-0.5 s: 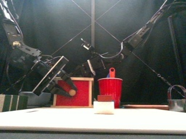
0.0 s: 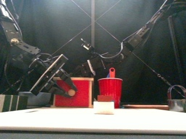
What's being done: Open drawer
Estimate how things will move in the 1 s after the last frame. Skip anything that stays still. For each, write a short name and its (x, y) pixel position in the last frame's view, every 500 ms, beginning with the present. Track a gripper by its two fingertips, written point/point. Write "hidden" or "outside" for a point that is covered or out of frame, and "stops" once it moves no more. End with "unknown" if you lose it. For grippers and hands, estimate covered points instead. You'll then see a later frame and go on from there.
robot's left gripper: (67, 99)/(77, 88) (63, 101)/(74, 88) (61, 102)/(73, 89)

